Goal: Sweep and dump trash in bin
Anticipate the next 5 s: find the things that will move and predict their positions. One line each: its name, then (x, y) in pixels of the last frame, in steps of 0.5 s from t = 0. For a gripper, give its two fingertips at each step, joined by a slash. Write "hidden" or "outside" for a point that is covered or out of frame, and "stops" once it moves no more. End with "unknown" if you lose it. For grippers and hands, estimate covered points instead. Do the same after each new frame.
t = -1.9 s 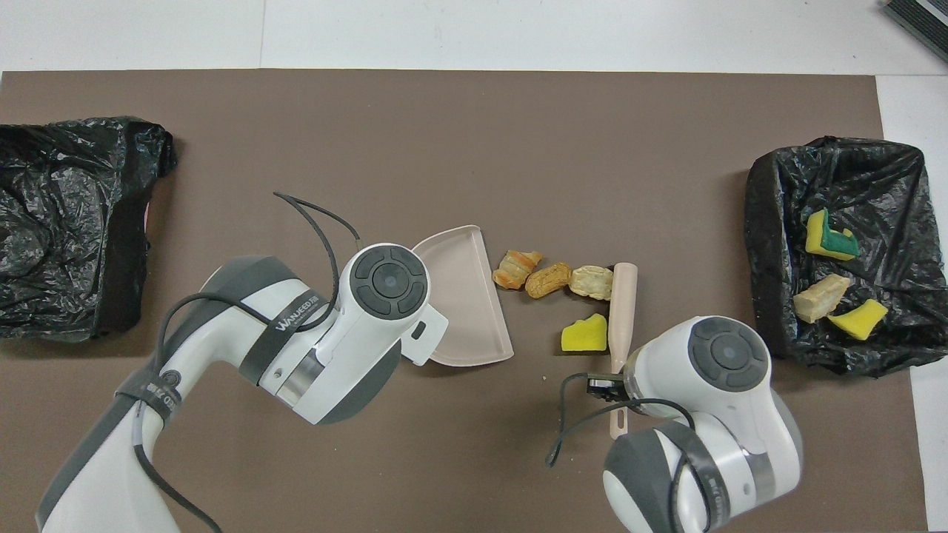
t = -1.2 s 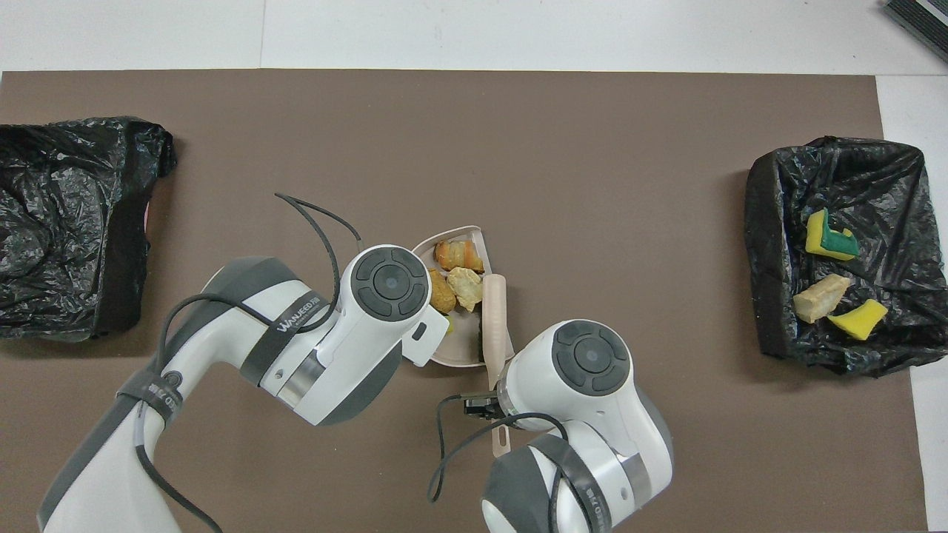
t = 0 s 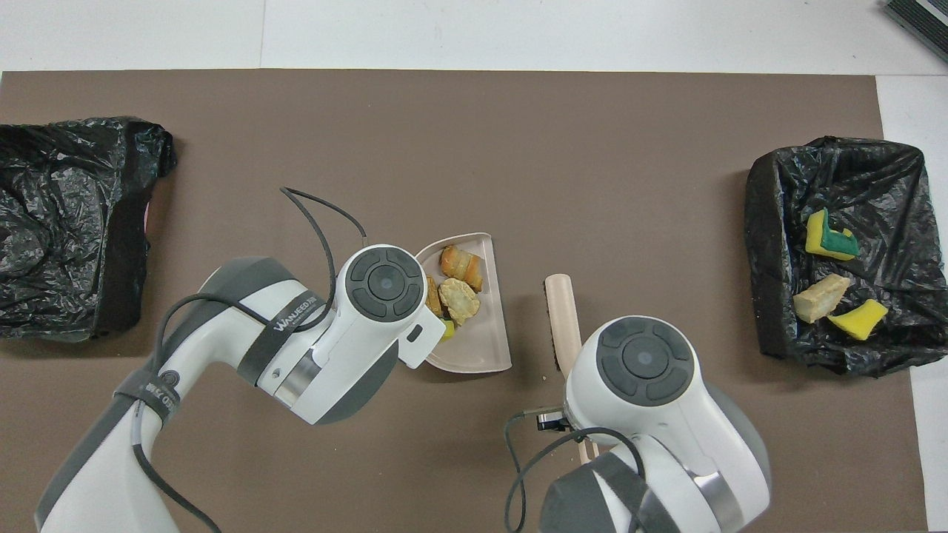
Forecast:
beige dustpan: (449, 305) (432, 288) (389, 260) (329, 241) (254, 220) (157, 209) (60, 211) (0, 220) (0, 222) (0, 212) hidden
beige hand brush: (570, 364) (539, 388) (482, 416) (439, 427) stops
striped croissant piece: (461, 266) (447, 248) (408, 216) (352, 194) (281, 172) (188, 161) (89, 165) (17, 178) (20, 186) (64, 177) (78, 172)
brown nugget: (430, 295) (408, 276) (364, 248) (302, 226) (229, 207) (133, 198) hidden hidden hidden (9, 205) (9, 199)
pale bread chunk: (458, 299) (443, 282) (402, 253) (346, 233) (275, 214) (180, 203) (77, 209) (5, 223) (17, 227) (54, 221) (56, 215)
yellow sponge piece: (437, 324) (419, 311) (372, 289) (308, 270) (235, 253) (140, 245) hidden hidden hidden hidden (6, 264)
robot's left gripper: (366, 324)/(364, 305) (347, 307)/(346, 287) (292, 276)/(290, 254) (221, 257)/(220, 233) (146, 238)/(143, 214) (33, 238)/(29, 214) outside outside outside outside outside
robot's right gripper: (591, 420)/(574, 422) (561, 450)/(543, 452) (493, 478)/(476, 479) (451, 481)/(433, 482) (473, 467)/(411, 469) (544, 396)/(471, 404) (670, 295)/(593, 315) (808, 253)/(730, 275) (916, 240)/(837, 260) (929, 262)/(846, 275) (920, 273)/(837, 286)

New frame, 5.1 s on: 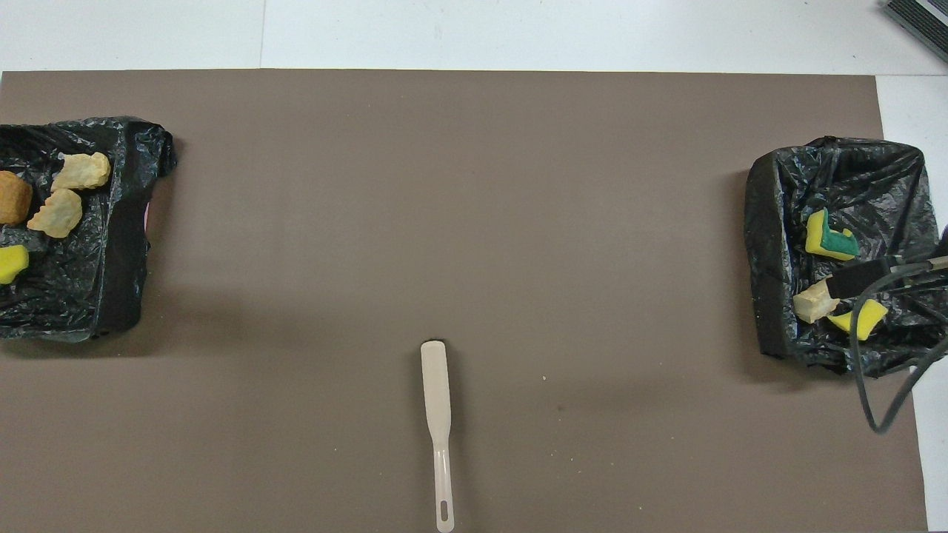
beige dustpan: hidden (4, 196) (123, 205) (239, 196) (322, 169) (365, 151) (396, 151) (422, 172) (432, 193) (436, 204) (437, 206)
robot's left gripper: outside outside (9, 239)/(1, 216) (162, 258)/(147, 242) (298, 241)/(278, 236) (370, 236)/(350, 234) (407, 222)/(388, 223) (426, 243)/(408, 243) (437, 261)/(419, 261) (441, 267)/(421, 266) (448, 259)/(407, 257)

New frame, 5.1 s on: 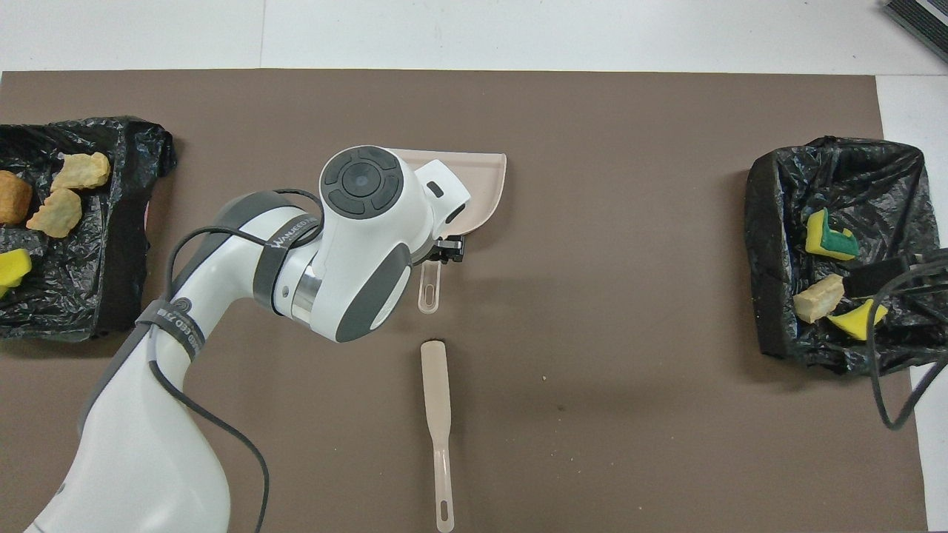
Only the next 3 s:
robot's left gripper: (442, 254)/(398, 251) (375, 232)/(314, 222) (251, 239)/(174, 226) (158, 275)/(68, 269) (114, 266)/(26, 262) (111, 263)/(22, 257) (108, 263)/(19, 257)

